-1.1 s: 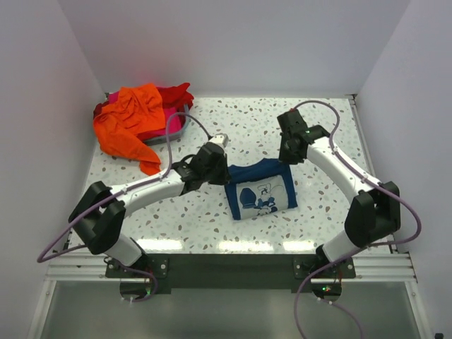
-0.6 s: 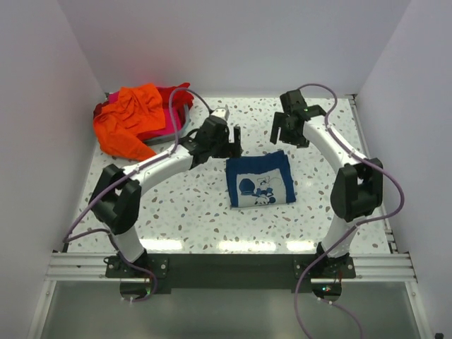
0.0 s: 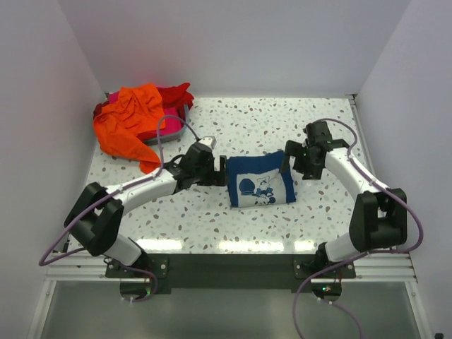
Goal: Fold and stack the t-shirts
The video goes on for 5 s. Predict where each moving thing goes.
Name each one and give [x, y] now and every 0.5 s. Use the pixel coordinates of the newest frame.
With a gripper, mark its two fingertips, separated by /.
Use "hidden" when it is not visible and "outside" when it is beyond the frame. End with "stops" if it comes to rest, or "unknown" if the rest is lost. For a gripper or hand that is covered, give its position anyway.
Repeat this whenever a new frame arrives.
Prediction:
blue cartoon-print t-shirt: [260, 180] [260, 180] [259, 181] [259, 181] [270, 170] [297, 145] [319, 137] [338, 134] stops
robot's left gripper: [206, 179]/[228, 179] [215, 185]/[234, 185] [225, 182]/[235, 181] [230, 182]/[232, 182] [218, 179]/[234, 178] [208, 181]/[225, 181] [203, 192]/[219, 191] [202, 193]/[219, 192] [195, 191]/[216, 191] [181, 189]/[204, 188] [170, 192]/[194, 191]
robot's right gripper: [280, 172]/[302, 178] [277, 176]/[295, 184] [272, 176]/[287, 184] [260, 183]/[271, 187] [283, 171]/[284, 171] [313, 147]/[314, 147] [335, 139]/[336, 139] [352, 135]/[353, 136] [346, 137]/[368, 143] [337, 146]/[362, 156] [268, 190]/[292, 191]

